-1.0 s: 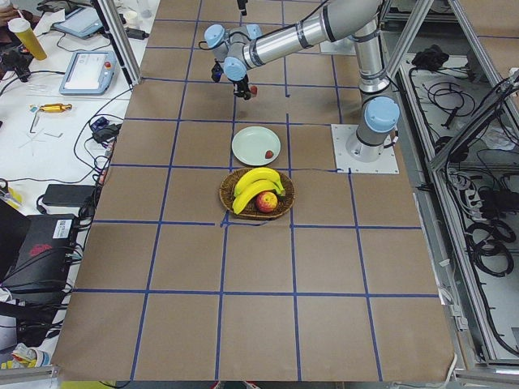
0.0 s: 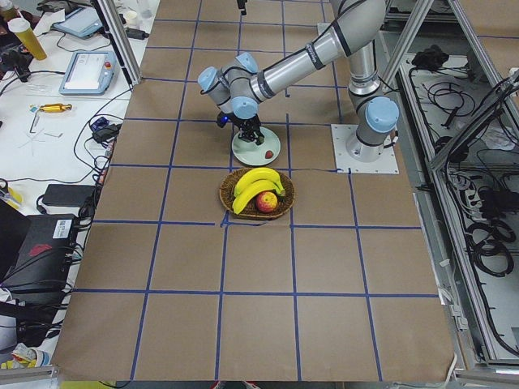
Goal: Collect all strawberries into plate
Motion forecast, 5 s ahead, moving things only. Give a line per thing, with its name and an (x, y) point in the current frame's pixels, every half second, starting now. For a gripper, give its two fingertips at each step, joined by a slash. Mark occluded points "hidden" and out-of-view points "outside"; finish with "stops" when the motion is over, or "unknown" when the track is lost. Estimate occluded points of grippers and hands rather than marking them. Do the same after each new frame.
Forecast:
red strawberry: (259, 140) (259, 148) (259, 156) stops
red strawberry: hidden hidden (254, 90) (254, 90) (254, 90) (254, 90) (252, 88) (249, 88) (239, 99) (242, 126) (251, 141)
robot's left gripper: (260, 145)/(263, 139) (256, 148)/(261, 136) (244, 124)/(248, 108) (249, 100)/(248, 84) (254, 93)/(252, 77) (256, 96)/(254, 81) (256, 94)/(255, 86) (252, 91)/(251, 85) (241, 103)/(242, 96) (243, 132)/(245, 125) (254, 144)/(257, 137)

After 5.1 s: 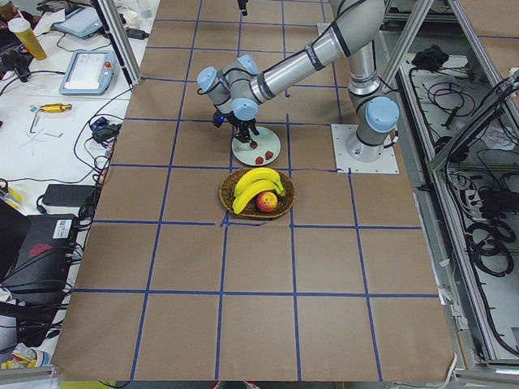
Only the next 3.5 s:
red strawberry: (254, 144) (249, 148) (245, 151) stops
robot's left gripper: (255, 144)/(257, 137) (250, 140)/(255, 125) (234, 126)/(239, 110) (228, 97)/(232, 82) (235, 81)/(238, 65) (241, 70)/(242, 54) (243, 69)/(243, 53) (241, 77)/(241, 62)
robot's right gripper: (246, 16)/(247, 4) (246, 16)/(247, 4) (245, 13)/(246, 0) (245, 4)/outside (249, 1)/outside (249, 1)/outside outside outside

